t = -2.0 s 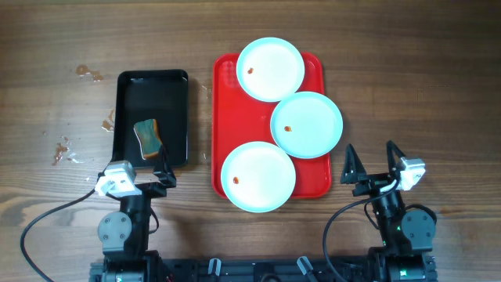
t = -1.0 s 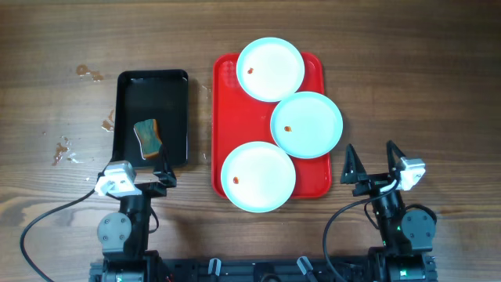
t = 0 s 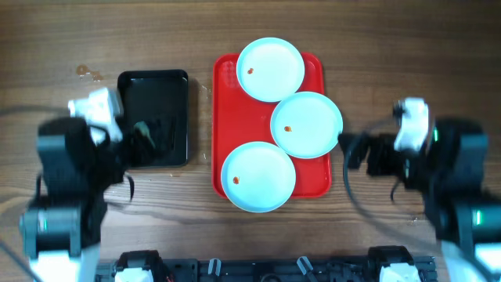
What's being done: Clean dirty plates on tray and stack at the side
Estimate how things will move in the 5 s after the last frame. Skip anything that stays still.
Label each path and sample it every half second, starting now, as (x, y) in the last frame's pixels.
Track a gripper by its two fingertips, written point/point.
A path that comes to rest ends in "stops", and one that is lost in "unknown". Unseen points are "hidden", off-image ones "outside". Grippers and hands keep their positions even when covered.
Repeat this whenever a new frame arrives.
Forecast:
green and orange sponge: (148, 139) (150, 142) (154, 139) (157, 136) (159, 135) (159, 135) (159, 135) (160, 135) (161, 135) (162, 125) (176, 105)
robot's left gripper: (135, 126)/(174, 117) (132, 139)/(164, 123) (150, 142)/(154, 140) (150, 119)/(157, 116) (156, 130)/(156, 130) (151, 124)/(160, 122) (144, 130)/(172, 123) (156, 128)/(163, 126) (153, 127)/(162, 124) (160, 133)/(160, 133) (203, 81)/(203, 81)
robot's right gripper: (340, 133)/(377, 133) (322, 118)/(353, 122) (328, 120)/(360, 121) (327, 121)/(360, 122) (327, 123)/(360, 125) (328, 123)/(360, 125) (328, 123)/(361, 125) (328, 124)/(361, 126) (328, 124)/(361, 126) (335, 118)/(371, 121) (328, 112)/(354, 114)

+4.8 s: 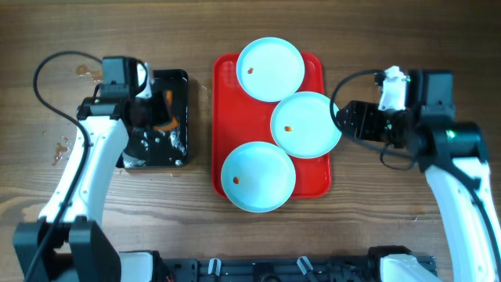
green and orange sponge: (164, 111) (195, 95) (226, 78) (257, 62) (261, 78) (258, 86) (252, 92) (229, 95) (185, 110) (156, 134) (150, 142)
light blue plate: (270, 70) (271, 72) (272, 75) (273, 78) (275, 87) (274, 89) (272, 91) (267, 94) (273, 94) (279, 93) (274, 84)
light blue plate: (306, 125) (309, 127) (311, 129) (314, 132) (318, 137) (319, 138) (319, 139) (320, 140) (322, 144) stops
robot's left gripper: (166, 108)/(166, 108) (238, 56)/(238, 56) (241, 54)/(241, 54) (258, 61)/(259, 61) (262, 75)/(262, 75) (268, 90)/(268, 90) (243, 91)/(244, 91) (226, 89)/(226, 89) (165, 96)/(165, 95) (147, 133)/(147, 133) (137, 137)/(157, 128)
robot's right gripper: (338, 115)/(367, 119) (310, 84)/(332, 83) (294, 73)/(308, 72) (301, 78)/(304, 78) (304, 86)/(305, 86) (303, 89)/(304, 89) (302, 91)/(302, 91) (298, 93)/(298, 93) (310, 91)/(311, 91) (314, 72)/(315, 72) (293, 76)/(294, 75)

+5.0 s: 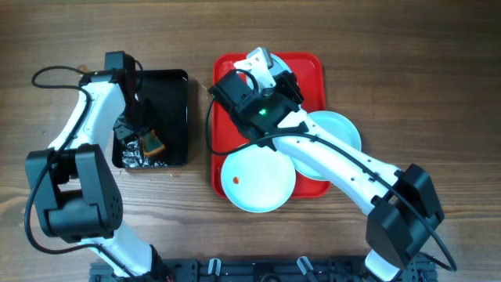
light blue plate: (274, 84) (275, 84) (275, 84) (279, 96) (333, 63) (413, 106) (403, 115) (399, 118) stops
light blue plate: (324, 146) (324, 146) (324, 146) (323, 146) (323, 146) (323, 146) (323, 146) (324, 146) (319, 137) (286, 103) (274, 109)
robot's right gripper: (293, 76)/(294, 75) (296, 76)/(296, 76) (296, 77)/(297, 77) (304, 81)/(304, 81) (372, 67)/(372, 67) (442, 128)/(442, 129) (409, 120)/(419, 133) (354, 156)/(369, 161) (358, 149)/(358, 149) (315, 106)/(315, 106) (301, 114)/(315, 116)

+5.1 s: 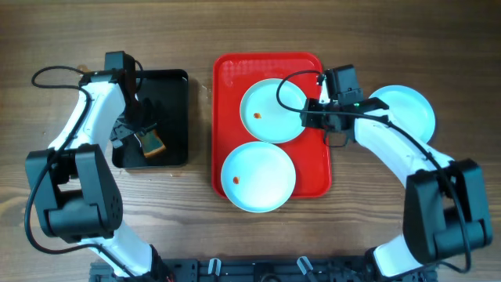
green and orange sponge: (150, 141) (150, 141) (154, 140) (157, 140) (157, 138) (158, 142) (159, 143) (158, 137) (160, 136) (163, 142) (162, 141)
robot's left gripper: (130, 141)/(164, 125) (140, 133)/(172, 116) (157, 139)/(157, 139) (156, 135)/(162, 132) (153, 124)/(153, 124) (152, 135)/(152, 135) (145, 136)/(160, 129) (158, 136)/(158, 136) (160, 140)/(167, 139) (155, 137)/(164, 135) (161, 133)/(162, 133)
robot's right gripper: (302, 115)/(315, 117) (312, 113)/(328, 112) stops

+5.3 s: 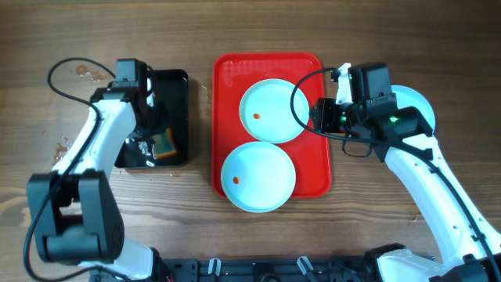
green and orange sponge: (163, 142) (162, 143) (160, 137) (163, 141) (163, 143) (164, 145) (204, 132) (254, 115) (263, 112) (242, 119) (186, 111)
robot's left gripper: (157, 128)/(161, 127) (162, 138)/(163, 138) (155, 116)/(155, 116) (157, 139)/(167, 137) (163, 140)/(163, 140) (165, 140)/(165, 140) (206, 79)/(206, 79) (274, 105)/(274, 105) (267, 110)/(267, 110) (236, 112)/(236, 112) (184, 104)/(184, 104)
robot's right gripper: (311, 112)/(328, 113) (311, 112)/(328, 113) (310, 112)/(328, 113) (310, 112)/(328, 113) (309, 112)/(328, 113) (307, 112)/(330, 113) (298, 98)/(314, 97) (308, 109)/(308, 109) (306, 112)/(306, 112) (301, 114)/(301, 114) (310, 116)/(310, 116)

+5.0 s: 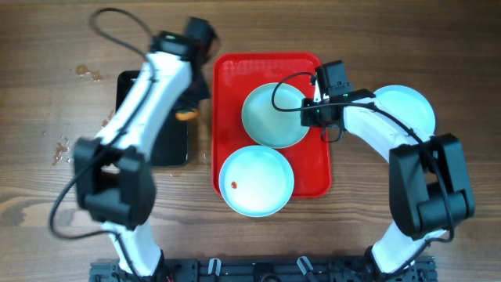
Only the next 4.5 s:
green and orange sponge: (186, 111) (167, 123) (151, 132) (151, 132) (151, 132) (151, 132) (151, 132) (151, 132) (151, 133) (152, 137)
light blue plate: (276, 115) (282, 98) (288, 85) (290, 87) (290, 86) (295, 93) (333, 104) (406, 103) (400, 119) (400, 119)
robot's left gripper: (184, 104)/(184, 104) (142, 129)/(142, 129) (149, 127)/(149, 127) (149, 127)/(149, 127) (149, 127)/(149, 127) (149, 127)/(149, 127) (149, 127)/(149, 127) (149, 128)/(149, 128) (149, 130)/(149, 130) (150, 134)/(150, 134)
robot's right gripper: (310, 116)/(310, 116) (320, 91)/(321, 90) (311, 82)/(312, 82) (310, 83)/(310, 83) (310, 82)/(310, 82) (311, 83)/(311, 83) (401, 85)/(401, 85) (436, 124)/(437, 126) (347, 117)/(366, 122) (287, 184)/(302, 182)

